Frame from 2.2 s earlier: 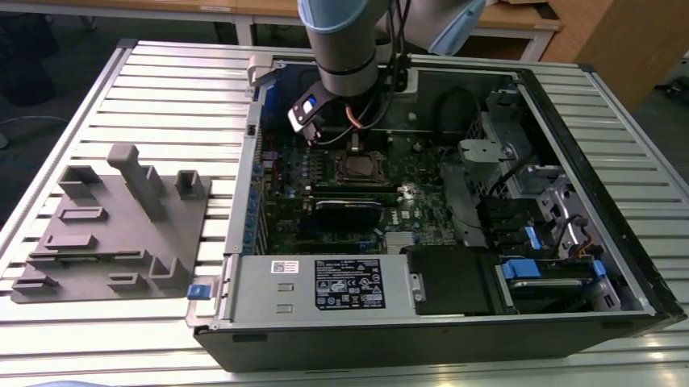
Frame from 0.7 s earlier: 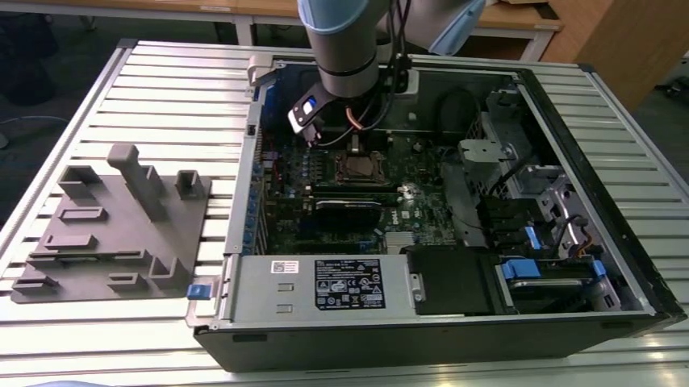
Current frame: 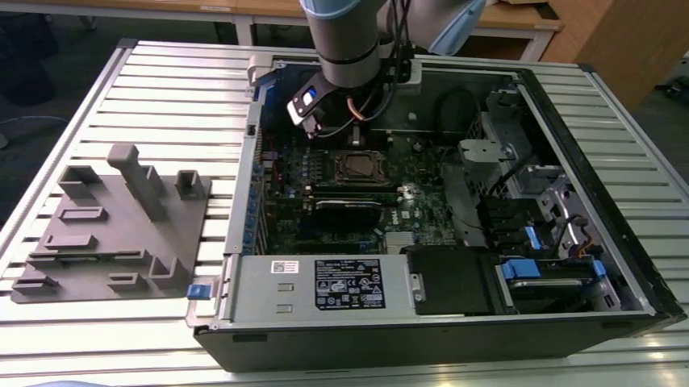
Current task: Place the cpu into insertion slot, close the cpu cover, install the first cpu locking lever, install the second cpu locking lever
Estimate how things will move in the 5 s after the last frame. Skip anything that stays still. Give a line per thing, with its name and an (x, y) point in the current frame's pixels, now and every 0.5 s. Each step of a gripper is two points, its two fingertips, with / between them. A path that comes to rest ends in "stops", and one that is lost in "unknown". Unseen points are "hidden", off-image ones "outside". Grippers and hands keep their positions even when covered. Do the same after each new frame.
gripper: (367, 146)/(367, 146) (368, 143)/(368, 143) (369, 146)/(369, 146) (369, 149)/(369, 148) (369, 149)/(369, 149) (368, 156)/(368, 156) (367, 163)/(367, 163) (365, 168)/(365, 168) (364, 169)/(364, 169) (360, 166)/(360, 166) (351, 166)/(351, 166)

